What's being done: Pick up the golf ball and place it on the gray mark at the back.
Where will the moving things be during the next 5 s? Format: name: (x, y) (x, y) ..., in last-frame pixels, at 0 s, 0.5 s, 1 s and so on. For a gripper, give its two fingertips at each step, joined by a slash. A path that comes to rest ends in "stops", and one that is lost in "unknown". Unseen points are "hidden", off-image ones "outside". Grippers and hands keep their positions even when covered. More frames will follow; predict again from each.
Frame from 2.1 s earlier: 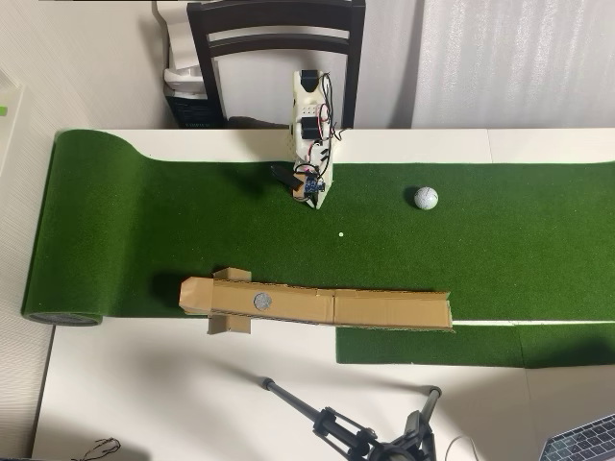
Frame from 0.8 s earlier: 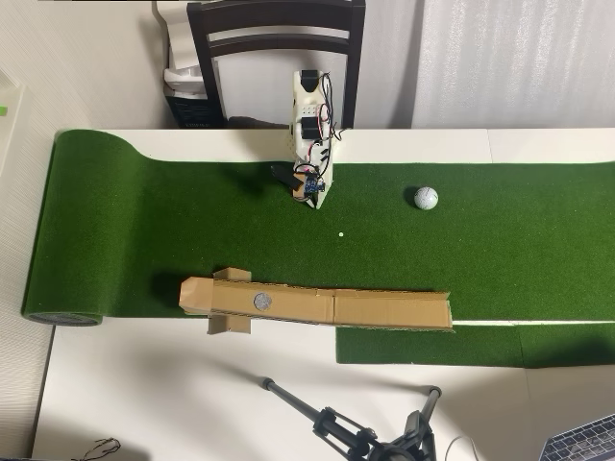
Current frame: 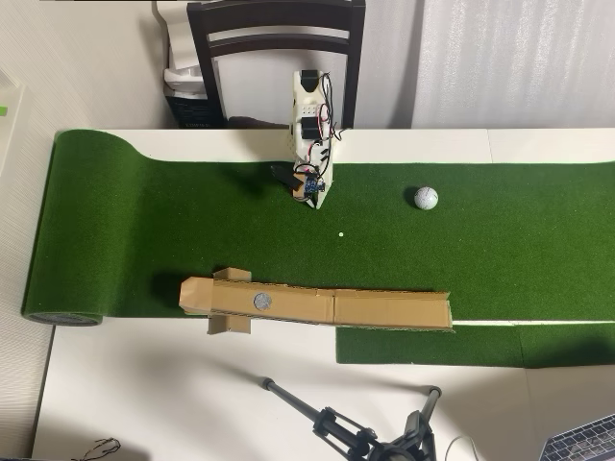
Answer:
gripper: (316, 209)/(316, 209) (316, 209)/(316, 209) (316, 209)/(316, 209) (326, 211)/(312, 210) (337, 206)/(306, 211) (352, 209)/(320, 219) (391, 200)/(362, 223) (396, 198)/(367, 222) (415, 181)/(386, 209) (438, 172)/(408, 204) (443, 183)/(414, 214)

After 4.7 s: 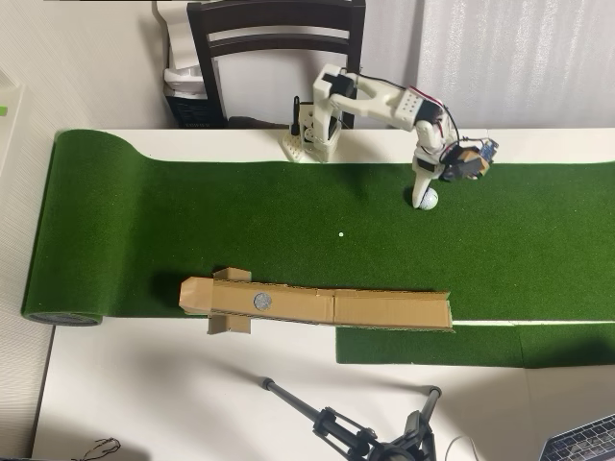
gripper: (448, 174)/(418, 207) (442, 182)/(414, 212) (459, 170)/(433, 203) (445, 173)/(419, 203) (440, 178)/(413, 206) (438, 184)/(410, 212) (442, 192)/(414, 219) (446, 197)/(417, 223) (440, 195)/(411, 221) stops

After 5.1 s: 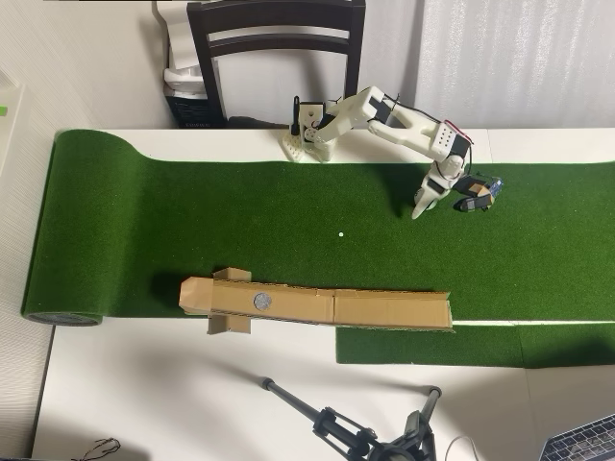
white golf ball: (426, 198) (426, 198) (426, 198) (426, 198) (426, 199) (426, 199) (432, 203) (423, 226) (386, 244) hidden (294, 275)
gripper: (442, 191)/(414, 218) (442, 191)/(414, 217) (438, 193)/(411, 219) (437, 194)/(417, 213) (433, 194)/(414, 211) (431, 194)/(417, 207) (440, 198)/(424, 211) (434, 223)/(415, 233) (404, 253)/(379, 257) (349, 270)/(323, 268) (308, 284)/(282, 280)

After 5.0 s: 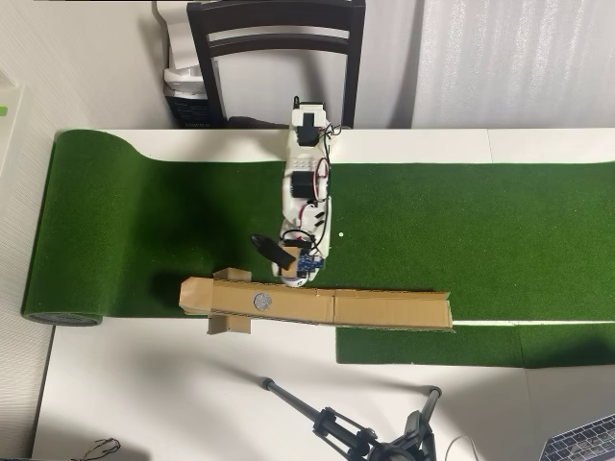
white golf ball: (294, 275) (286, 295) (294, 297) (293, 297) hidden hidden hidden hidden hidden hidden (409, 306)
gripper: (308, 284)/(282, 280) (300, 304)/(274, 300) (308, 308)/(283, 307) (308, 303)/(283, 304) (291, 301)/(266, 301) (288, 299)/(263, 298) (288, 299)/(264, 298) (288, 302)/(264, 301) (288, 302)/(255, 300) (288, 302)/(243, 300) (301, 305)/(250, 305)

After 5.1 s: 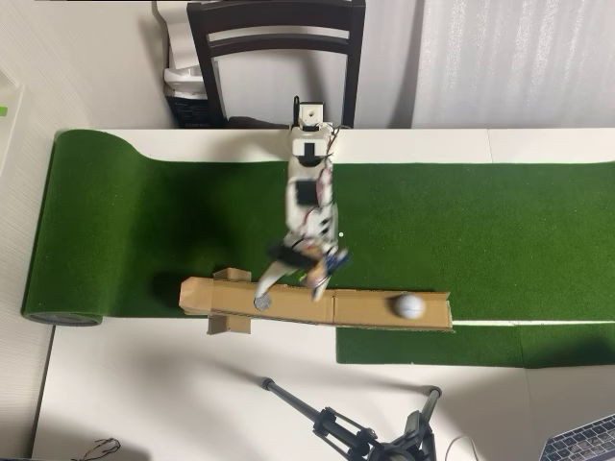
white golf ball: (409, 306) (547, 317) hidden hidden hidden hidden hidden hidden hidden hidden hidden
gripper: (313, 302)/(260, 304) (357, 279)/(302, 289) (310, 239)/(248, 237) (281, 166)/(218, 149) (296, 134)/(243, 120) (297, 164)/(252, 153) (307, 190)/(264, 186) (321, 197)/(281, 196) (320, 210)/(280, 208) (319, 213)/(280, 211) (324, 204)/(286, 202)

